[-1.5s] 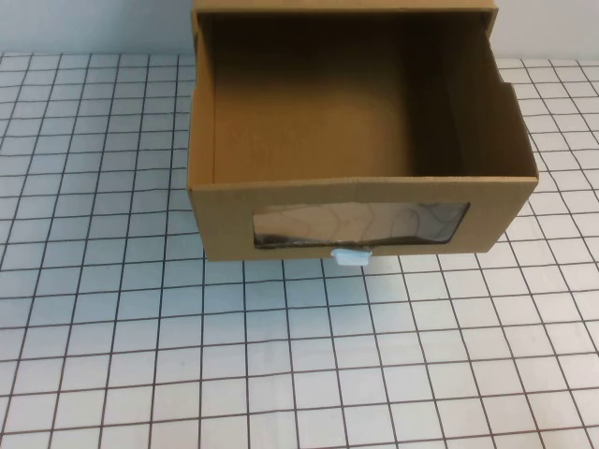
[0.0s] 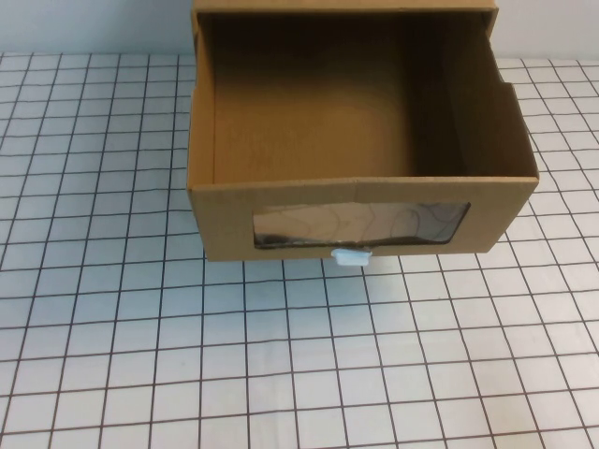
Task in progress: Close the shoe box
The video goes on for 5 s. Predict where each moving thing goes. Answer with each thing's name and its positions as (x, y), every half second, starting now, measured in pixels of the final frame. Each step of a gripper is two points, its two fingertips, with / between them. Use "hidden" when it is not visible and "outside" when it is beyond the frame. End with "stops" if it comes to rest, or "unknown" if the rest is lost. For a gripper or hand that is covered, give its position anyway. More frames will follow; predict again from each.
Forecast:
cardboard shoe box drawer with window: (354, 138) (354, 138) (354, 138) (354, 138) (354, 138) (354, 138) (353, 128) (353, 112) (352, 96) (350, 91) (348, 85)
right gripper: outside outside outside outside outside (418, 180)/(420, 165) (388, 184)/(389, 172) (352, 174)/(353, 163) (315, 164)/(317, 154) (335, 136)/(338, 127) (354, 108)/(358, 100)

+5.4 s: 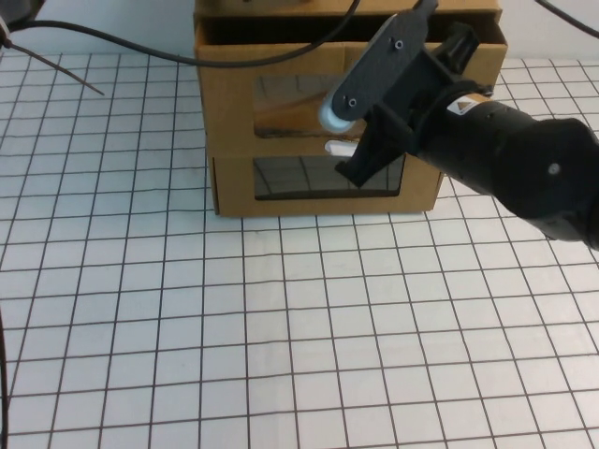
cardboard shoe box drawer with window: (347, 84) (345, 74) stops
left gripper: outside (246, 3)/(255, 1) outside outside outside outside outside (8, 374)/(22, 382) outside outside outside
right gripper: (343, 97)/(348, 89) (315, 74)/(319, 66) (278, 86)/(279, 79) (256, 93)/(256, 86) outside outside outside outside outside outside outside

